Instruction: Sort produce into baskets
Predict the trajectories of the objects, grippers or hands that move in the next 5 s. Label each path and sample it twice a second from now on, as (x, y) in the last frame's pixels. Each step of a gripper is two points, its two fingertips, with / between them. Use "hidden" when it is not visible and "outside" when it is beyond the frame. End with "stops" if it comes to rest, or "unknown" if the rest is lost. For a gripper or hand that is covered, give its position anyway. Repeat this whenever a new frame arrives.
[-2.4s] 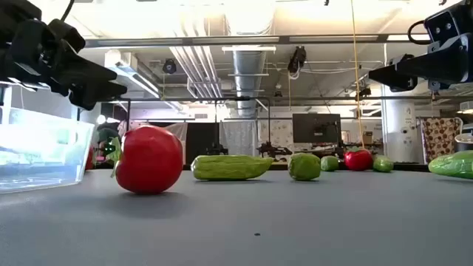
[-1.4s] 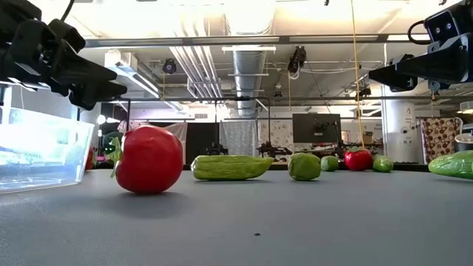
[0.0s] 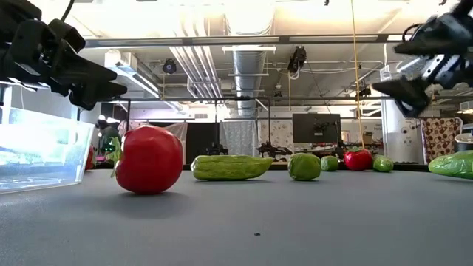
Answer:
wrinkled green fruit: (304, 166) (304, 166) (304, 166) (304, 166) (304, 166) (302, 160) (344, 117) (411, 58) hidden hidden hidden
robot's right gripper: (393, 63)/(375, 97) (356, 80)/(366, 116) (330, 75)/(343, 106) (309, 92)/(316, 108) (294, 154)/(304, 156) (305, 179)/(314, 173) (327, 133)/(333, 131) outside outside outside outside

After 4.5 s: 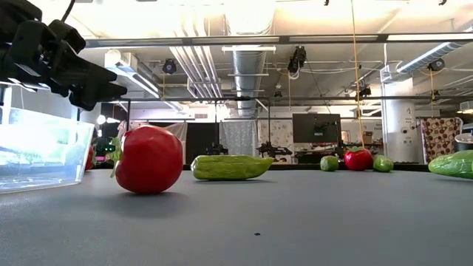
robot's right gripper: outside outside outside (453, 182)/outside (463, 63)/outside outside outside outside (315, 43)/(340, 55) (300, 86)/(316, 83) (308, 141)/(325, 141)

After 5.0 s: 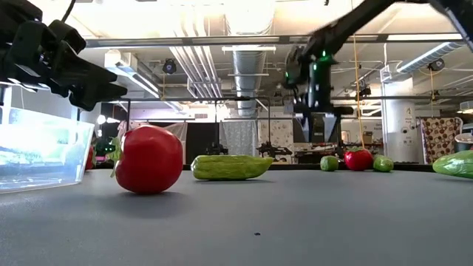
green lime: (330, 163) (333, 163) (330, 159) (341, 89) hidden hidden hidden hidden hidden hidden hidden
robot's left gripper: (126, 91)/(116, 79) (126, 91)/(116, 79) (126, 91)/(116, 79) (126, 91)/(116, 79) (126, 91)/(116, 79) (126, 90)/(117, 78) (130, 69)/(125, 45) (137, 68)/(140, 51) (150, 100)/(159, 90) (144, 124)/(152, 124) (143, 151)/(154, 153)
robot's right gripper: (308, 141)/(325, 141) (322, 159)/(342, 157) (324, 160)/(337, 159) (326, 87)/(335, 90) outside outside outside outside (373, 19)/(413, 29) (340, 22)/(367, 35) (328, 25)/(351, 35)

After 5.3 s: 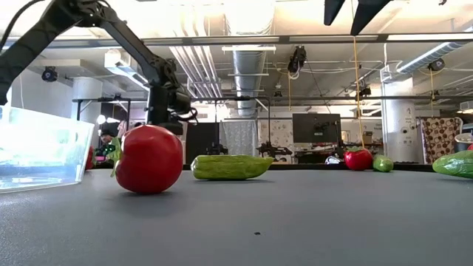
smooth pale green fruit: hidden hidden hidden (201, 89) (237, 94) (256, 127) (270, 166) (280, 166) (280, 167) (278, 162) (310, 121)
robot's left gripper: (146, 158)/(157, 160) (145, 159)/(154, 160) (144, 150)/(148, 150) (189, 94)/(191, 90) (233, 82)/(235, 71) (260, 153)/(263, 145) (256, 155)/(265, 140) (192, 68)/(191, 47) (152, 106)/(152, 92) (151, 113)/(149, 101) (176, 107)/(171, 102)
robot's right gripper: (327, 25)/(352, 35) (323, 25)/(351, 35) (323, 22)/(351, 35) (329, 26)/(353, 38) (382, 33)/(396, 50) (432, 65)/(433, 97) (397, 94)/(375, 120) (324, 103)/(311, 110) (289, 143)/(276, 142) (282, 189)/(274, 183) (285, 133)/(287, 137)

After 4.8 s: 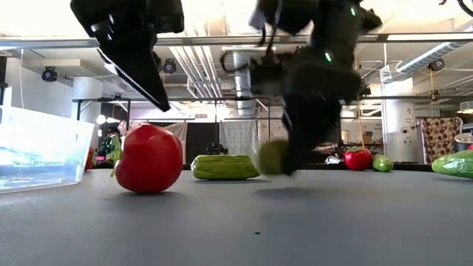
smooth pale green fruit: (276, 158) (356, 71) hidden hidden hidden hidden hidden hidden hidden hidden hidden
large green cucumber: (459, 165) (459, 165) (459, 165) (459, 165) (459, 165) (459, 165) (459, 165) (445, 163) (371, 159) (297, 154) (252, 154)
light green ridged gourd: (231, 167) (231, 167) (231, 167) (231, 167) (231, 167) (231, 167) (231, 167) (231, 167) (230, 165) (229, 164) (202, 167)
robot's left gripper: (168, 108)/(165, 101) (183, 108)/(176, 107) (204, 113)/(197, 109) (197, 119)/(188, 115) (199, 116)/(191, 111) (201, 122)/(193, 116) (187, 128)/(176, 123) (189, 126)/(179, 122) (173, 144)/(159, 140) (180, 134)/(164, 129) (191, 126)/(178, 121)
robot's right gripper: (286, 172)/(285, 171) (406, 67)/(402, 82) outside outside outside (471, 92)/outside outside outside (381, 134)/(381, 135) (331, 167)/(326, 165) (287, 168)/(281, 166)

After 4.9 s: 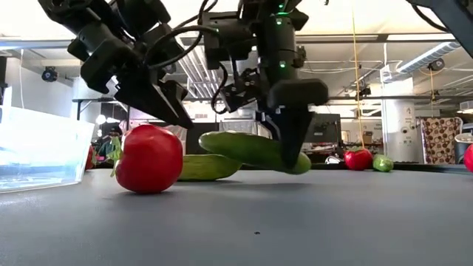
large green cucumber: (255, 152) (237, 168) stops
light green ridged gourd: (202, 167) (200, 167) (200, 167) (199, 167) (196, 164) (156, 118) (63, 102) (30, 147) (16, 162) stops
robot's left gripper: (191, 127)/(177, 122) (195, 123)/(182, 118) (207, 138)/(198, 133) (208, 146)/(204, 143) (201, 183)/(197, 186) (156, 125)/(148, 124) (33, 104)/(14, 94) (3, 145)/outside (53, 118)/(25, 110) (186, 77)/(170, 66) (215, 127)/(207, 119)
robot's right gripper: (291, 168)/(285, 166) (284, 170)/(271, 168) (269, 72)/(272, 86) (278, 37)/(287, 55) (283, 42)/(290, 58) (268, 53)/(277, 58) (236, 71)/(247, 70) (237, 75)/(247, 74) (235, 61)/(246, 63) (286, 34)/(297, 40) outside/(332, 11)

